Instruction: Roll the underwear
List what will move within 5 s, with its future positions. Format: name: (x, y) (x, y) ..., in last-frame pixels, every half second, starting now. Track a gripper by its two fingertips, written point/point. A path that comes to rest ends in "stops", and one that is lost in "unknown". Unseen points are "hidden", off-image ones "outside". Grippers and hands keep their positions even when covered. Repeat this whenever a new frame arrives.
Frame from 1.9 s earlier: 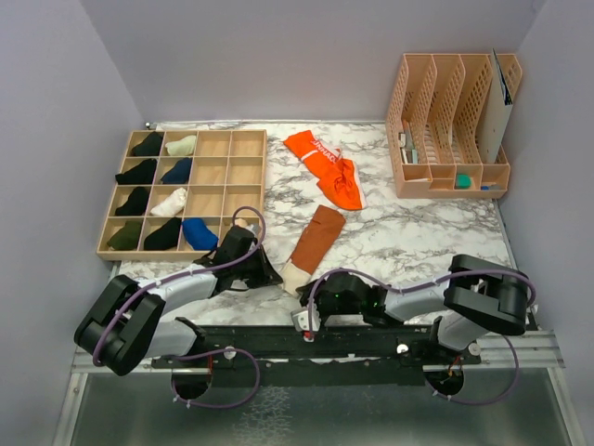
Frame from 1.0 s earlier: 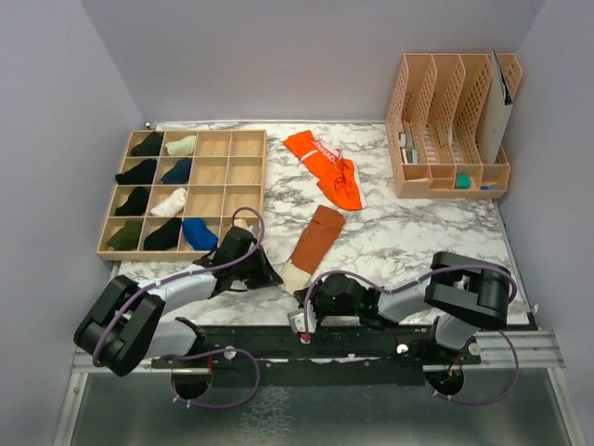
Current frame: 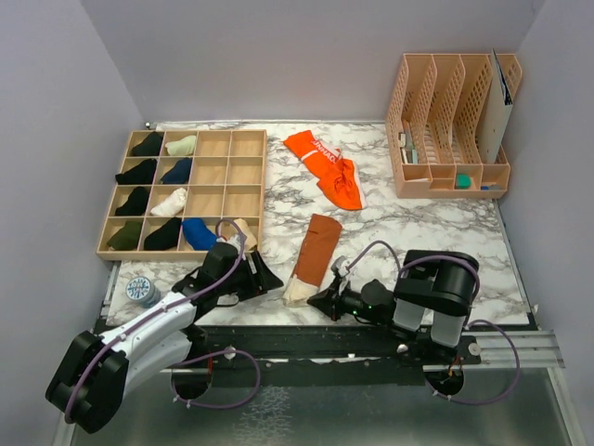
brown underwear with cream waistband: (314, 259) (317, 253) (319, 250) (320, 249) (319, 251) (319, 251) (318, 250) stops
robot's left gripper: (267, 289)/(282, 283) (271, 290)/(286, 284) (277, 291)/(293, 283) (287, 294)/(304, 285) (289, 291)/(302, 282) (293, 289)/(297, 287) (288, 281)/(288, 281) (282, 280)/(282, 280) (281, 274)/(281, 274) stops
robot's right gripper: (308, 298)/(308, 298) (318, 291)/(318, 291) (319, 287)/(319, 287) (315, 286)/(315, 286) (313, 293)/(313, 293) (308, 289)/(308, 289) (305, 304)/(310, 292) (297, 303)/(299, 284) (293, 303)/(291, 285) (289, 297)/(288, 280) (288, 293)/(288, 284)

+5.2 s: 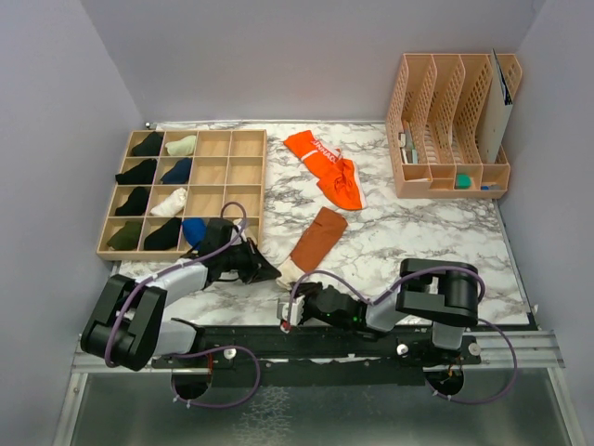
brown underwear with cream waistband: (314, 248) (308, 253) (306, 261) (310, 254) (312, 249) (313, 246) (315, 246) (317, 246) stops
robot's left gripper: (280, 273)/(280, 273) (276, 280)/(276, 280) (270, 279)/(277, 273) (269, 284)/(278, 279) (272, 290)/(283, 286) (278, 287)/(291, 287) (287, 279)/(299, 280) (295, 275)/(295, 275) (296, 274)/(296, 274) (299, 275)/(299, 275) (300, 277)/(300, 277)
robot's right gripper: (290, 289)/(290, 283) (287, 291)/(287, 291) (292, 303)/(292, 302) (300, 294)/(300, 294) (304, 283)/(305, 283) (303, 285)/(303, 285) (303, 285)/(304, 285) (303, 284)/(305, 285) (309, 277)/(318, 267) (308, 298)/(307, 283) (308, 292)/(307, 281)

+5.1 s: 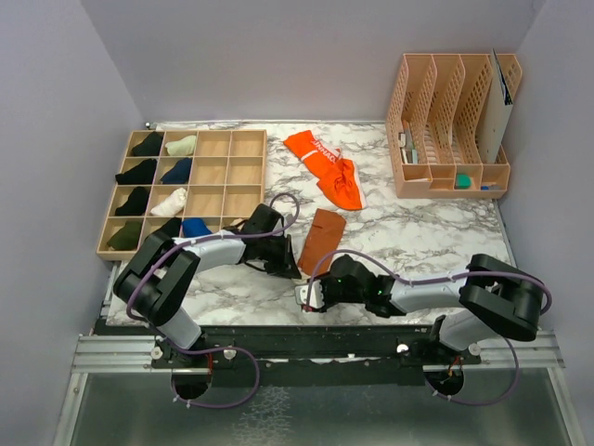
brown underwear with cream waistband: (320, 246) (319, 247) (318, 251) (317, 256) (319, 256) (320, 255) stops
robot's left gripper: (300, 277)/(300, 277) (300, 278)/(300, 278) (289, 272)/(297, 270) (277, 267)/(291, 264) (281, 281)/(296, 277) (287, 281)/(304, 273) (294, 277)/(300, 275) (300, 277)/(301, 276) stops
robot's right gripper: (309, 292)/(308, 281) (311, 285)/(310, 280) (306, 287)/(306, 286) (304, 294)/(304, 294) (309, 292)/(309, 292) (309, 289)/(310, 289) (309, 289)/(310, 288) (310, 285)/(316, 277) (321, 261)/(341, 250) (306, 299)/(315, 274) (302, 293)/(308, 273)

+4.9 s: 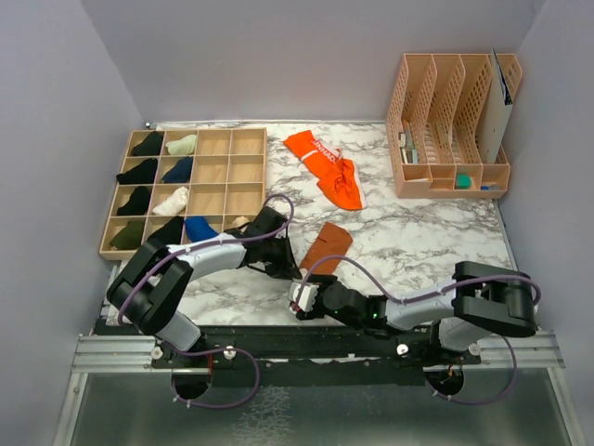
brown underwear with cream waistband: (324, 257) (322, 259) (315, 264) (310, 270) (312, 270) (314, 269) stops
robot's left gripper: (300, 277)/(301, 277) (299, 278)/(300, 278) (287, 273)/(301, 267) (277, 276)/(296, 270) (277, 289)/(295, 283) (287, 288)/(300, 282) (292, 284)/(299, 280) (292, 283)/(300, 280) (291, 284)/(299, 281) (291, 284)/(299, 281) (285, 285)/(299, 279)
robot's right gripper: (301, 296)/(308, 275) (304, 287)/(306, 283) (297, 294)/(298, 293) (300, 296)/(301, 296) (303, 292)/(304, 292) (302, 293)/(303, 292) (298, 291)/(306, 287) (313, 279)/(326, 267) (306, 308)/(309, 287) (302, 297)/(305, 283) (302, 290)/(302, 289)

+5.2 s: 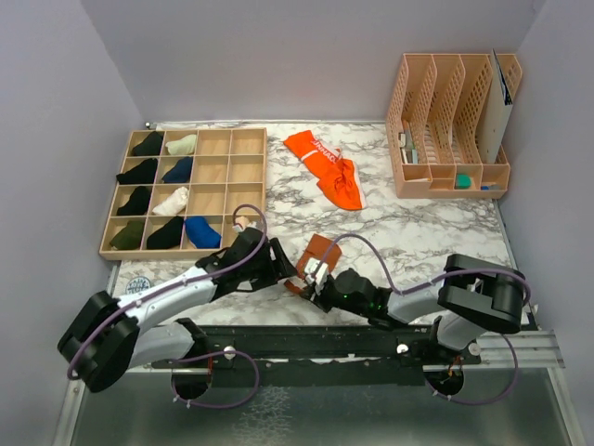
brown underwear with cream waistband: (315, 266) (315, 267) (316, 267) (316, 266) (320, 266) (320, 266) (321, 265) (323, 264) (322, 269) (326, 272) (330, 272)
robot's left gripper: (278, 280)/(297, 272) (280, 284)/(298, 277) (286, 285)/(304, 279) (291, 281)/(304, 275) (299, 276)/(306, 273) (299, 275)/(306, 273) (299, 276)/(306, 273) (298, 277)/(306, 273) (289, 278)/(307, 269) (292, 275)/(309, 268) (304, 280)/(323, 273)
robot's right gripper: (300, 293)/(301, 292) (307, 289)/(308, 288) (310, 281)/(311, 282) (309, 281)/(310, 282) (309, 280)/(312, 281) (320, 268)/(331, 266) (304, 288)/(312, 275) (305, 284)/(309, 279) (307, 285)/(309, 283) (326, 284)/(327, 283) (325, 284)/(326, 285)

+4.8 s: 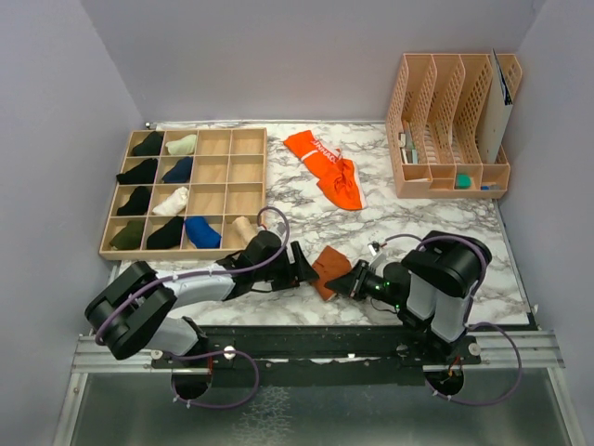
brown underwear with cream waistband: (330, 272) (332, 273) (334, 275) (334, 276) (334, 276) (334, 276) (333, 282) (336, 283) (336, 283) (332, 282) (319, 277)
robot's left gripper: (300, 283)/(318, 276) (314, 273)/(326, 269) (315, 273)/(323, 271) (317, 273)/(322, 271) (317, 273)/(322, 271) (313, 273)/(326, 268) (295, 273)/(318, 263) (309, 278)/(328, 275) (319, 278)/(328, 277) (319, 275)/(325, 274) (291, 274)/(297, 272)
robot's right gripper: (326, 285)/(327, 285) (322, 280)/(324, 280) (325, 281)/(332, 279) (321, 273)/(333, 266) (315, 283)/(327, 275) (317, 281)/(322, 279) (320, 286)/(324, 286) (324, 287)/(326, 287) (323, 287)/(325, 287) (321, 286)/(330, 284) (317, 276)/(329, 269)

